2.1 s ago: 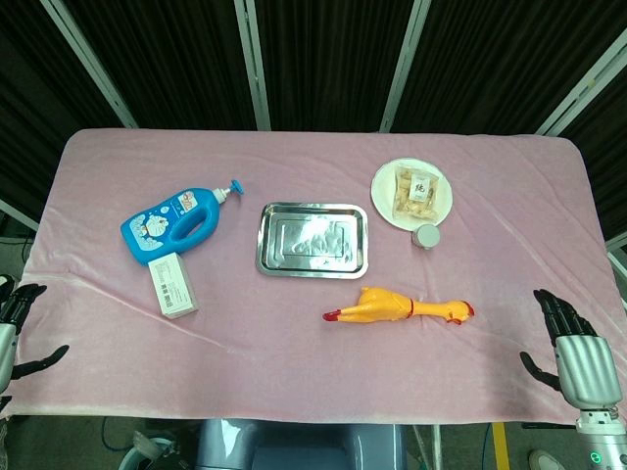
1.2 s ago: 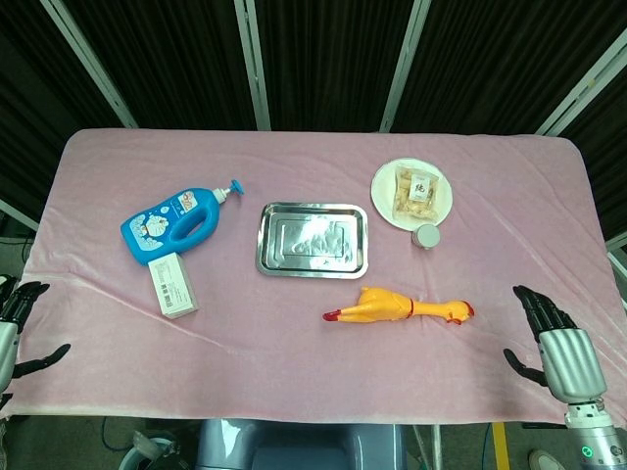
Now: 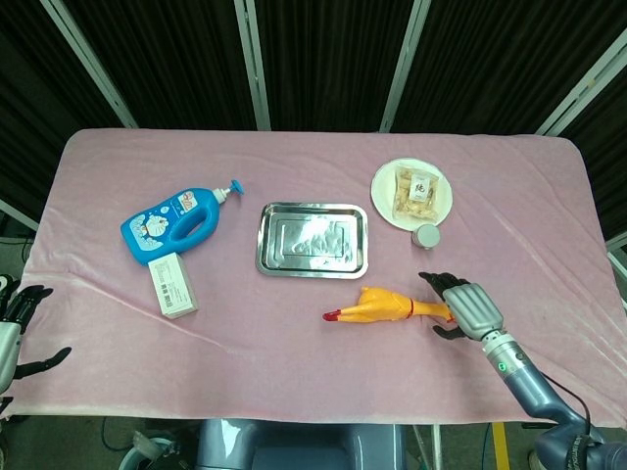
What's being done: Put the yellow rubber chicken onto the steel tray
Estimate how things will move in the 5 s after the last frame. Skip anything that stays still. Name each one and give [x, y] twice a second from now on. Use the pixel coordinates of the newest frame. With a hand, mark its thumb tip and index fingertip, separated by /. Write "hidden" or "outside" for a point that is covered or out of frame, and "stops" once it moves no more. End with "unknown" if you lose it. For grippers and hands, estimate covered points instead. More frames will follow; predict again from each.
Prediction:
yellow rubber chicken: [396, 307] [396, 308] [396, 313] [393, 316] [386, 316] [362, 316] [344, 311] [331, 316] [328, 317] [331, 312] [335, 304]
left hand: [71, 349]/[53, 290] [72, 351]/[55, 292] [73, 352]/[57, 295] [81, 351]/[68, 294] [115, 334]/[110, 275] [201, 325]/[212, 263] [256, 335]/[274, 272] [295, 335]/[311, 279] [311, 330]/[322, 288] [309, 327]/[320, 283] [305, 328]/[320, 264]
right hand: [434, 327]/[419, 274] [424, 324]/[413, 291] [421, 322]/[419, 306] [418, 323]/[420, 310] [414, 329]/[417, 313] [386, 331]/[390, 315] [370, 326]/[374, 310] [357, 330]/[361, 314] [354, 331]/[357, 315] [357, 325]/[361, 310] [363, 318]/[368, 304]

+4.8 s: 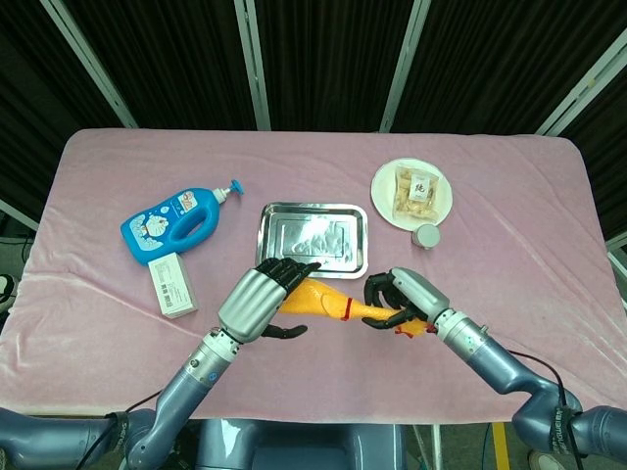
yellow rubber chicken: [335, 305] [336, 303] [336, 305] [336, 308] [336, 306] [346, 292] [343, 271] [327, 245] [321, 234] [320, 233] [326, 240]
left hand: [307, 328]/[320, 264] [304, 328]/[318, 263] [313, 315]/[323, 274] [315, 317]/[320, 285] [308, 320]/[313, 283] [280, 323]/[286, 262] [246, 328]/[250, 252] [215, 332]/[213, 255] [206, 330]/[202, 256] stops
right hand: [362, 319]/[367, 305] [363, 317]/[369, 303] [362, 321]/[367, 305] [363, 322]/[369, 307] [364, 321]/[370, 306] [372, 309]/[378, 295] [367, 287]/[374, 274] [349, 260]/[356, 248] [340, 248]/[347, 236] [339, 247]/[346, 235] [338, 252]/[343, 224]

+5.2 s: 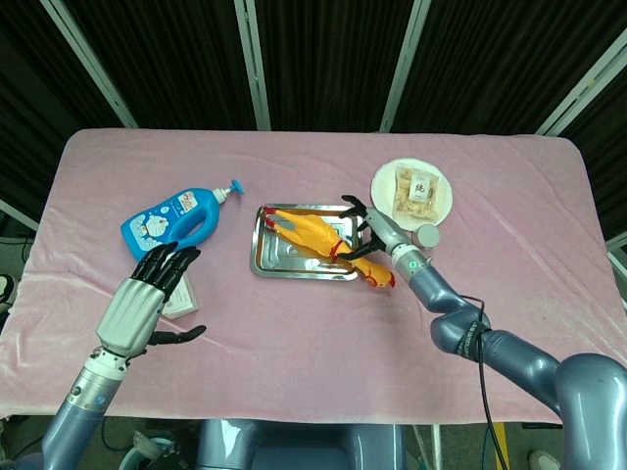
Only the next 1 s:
left hand: [206, 327]/[200, 252] [168, 306]/[152, 231] [100, 308]/[72, 238]
right hand: [337, 255]/[340, 216] [374, 233]/[379, 187] [482, 272]/[497, 222]

